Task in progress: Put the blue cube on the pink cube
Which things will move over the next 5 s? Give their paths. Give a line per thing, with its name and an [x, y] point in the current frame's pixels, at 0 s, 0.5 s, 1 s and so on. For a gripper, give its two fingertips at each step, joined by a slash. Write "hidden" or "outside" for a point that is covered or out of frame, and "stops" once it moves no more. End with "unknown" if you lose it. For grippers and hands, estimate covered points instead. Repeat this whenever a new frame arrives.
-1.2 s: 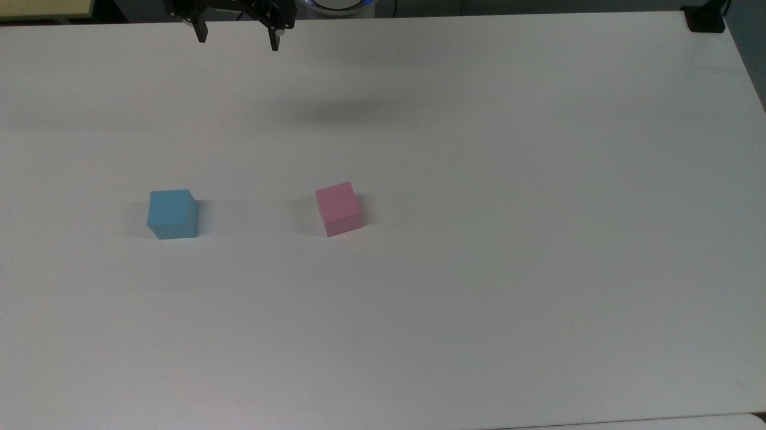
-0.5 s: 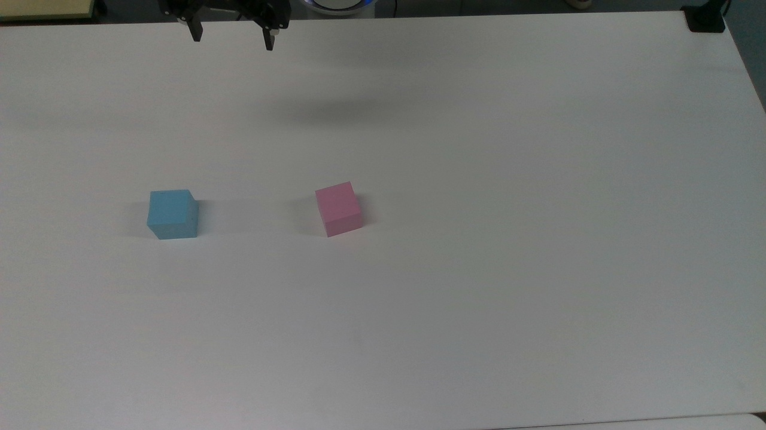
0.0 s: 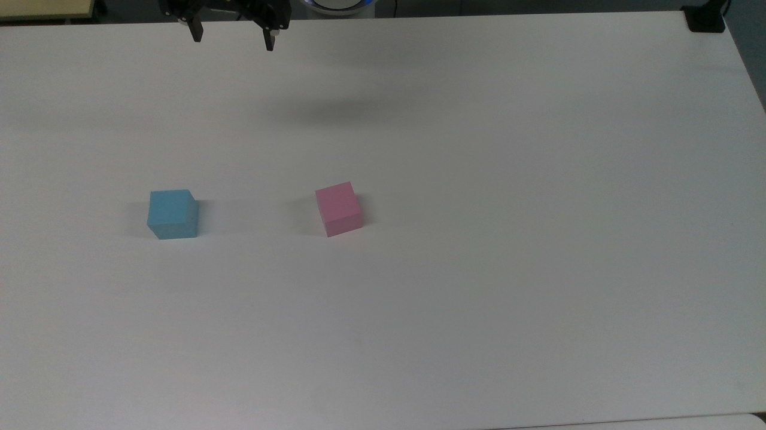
blue cube: [172, 214] [172, 214] [172, 214] [172, 214] [172, 214] [172, 214] [172, 214] [173, 214] [173, 213] [208, 204] [298, 192]
gripper: [204, 41]/[269, 49] [208, 42]/[273, 50] [213, 43]/[278, 50] [160, 52]/[226, 63] [110, 121]/[172, 133] [117, 173]/[174, 183] [141, 207]/[197, 216] [147, 209]/[201, 219] [159, 216]/[193, 222] [175, 201]/[211, 206] [287, 197]/[322, 197]

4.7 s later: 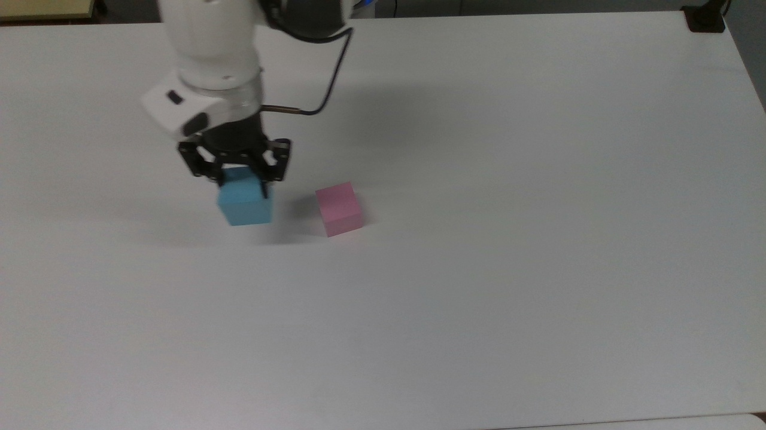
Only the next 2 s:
blue cube: [244, 196] [332, 190] stops
gripper: [226, 196]/[262, 198] [317, 191]/[352, 190] [312, 191]/[346, 190] [303, 190]/[355, 188] [298, 169]/[357, 171]

